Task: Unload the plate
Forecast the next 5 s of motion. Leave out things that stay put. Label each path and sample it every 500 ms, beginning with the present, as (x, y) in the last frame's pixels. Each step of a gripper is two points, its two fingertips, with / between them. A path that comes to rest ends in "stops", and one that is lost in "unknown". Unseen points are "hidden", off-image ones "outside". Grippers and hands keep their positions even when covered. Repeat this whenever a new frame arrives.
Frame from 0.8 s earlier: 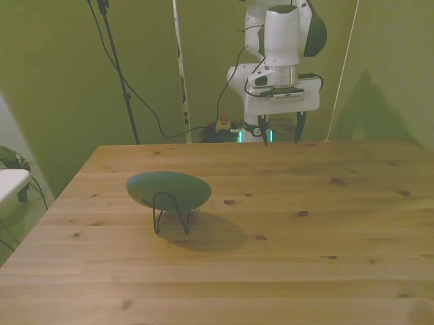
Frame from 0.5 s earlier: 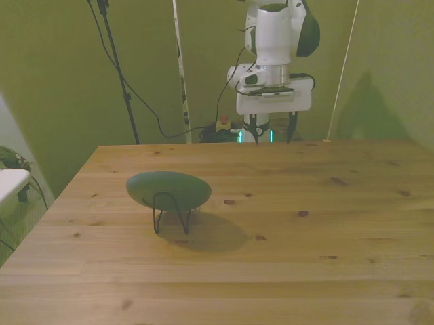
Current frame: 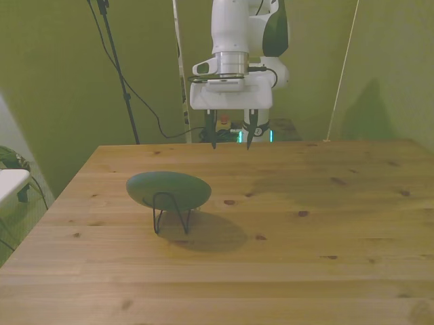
green plate: (169, 191) (169, 191) (169, 191) (169, 191) (169, 191) (169, 191) (169, 191) (164, 194) (161, 195) (174, 176) (213, 193)
gripper: (219, 145)/(249, 146) (186, 152)/(218, 157) (188, 156)/(221, 167) (181, 169)/(213, 181) (185, 180)/(219, 192) (192, 181)/(227, 192) (192, 180)/(218, 188) (201, 184)/(207, 186) (204, 185)/(204, 185) (215, 163)/(215, 163) (280, 148)/(280, 148)

